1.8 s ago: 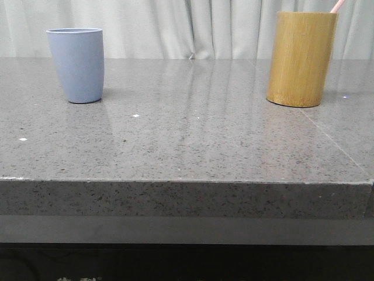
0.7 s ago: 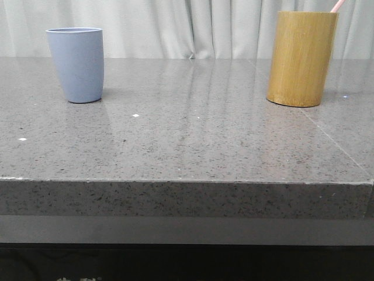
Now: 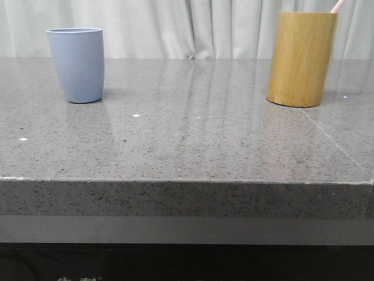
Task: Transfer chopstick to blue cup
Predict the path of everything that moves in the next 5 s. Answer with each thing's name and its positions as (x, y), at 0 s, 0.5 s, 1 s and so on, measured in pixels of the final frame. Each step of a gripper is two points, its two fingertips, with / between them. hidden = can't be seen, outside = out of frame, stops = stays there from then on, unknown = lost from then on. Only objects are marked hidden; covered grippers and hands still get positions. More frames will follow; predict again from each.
blue cup: (78, 65) (78, 65) (78, 65) (78, 65) (78, 65) (80, 63) (114, 49) (161, 40) (194, 64) stops
black gripper: outside outside outside outside (21, 25)/(67, 29) (44, 42)/(59, 43) (85, 33)/(92, 32) (134, 22)/(140, 21) (167, 44)/(174, 43) (168, 47)/(175, 46) outside

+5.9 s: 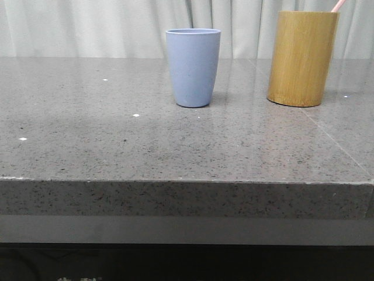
pink chopstick: (321, 30) (321, 30) (321, 30) (321, 27) (317, 7) hidden hidden (202, 16) (210, 27) stops

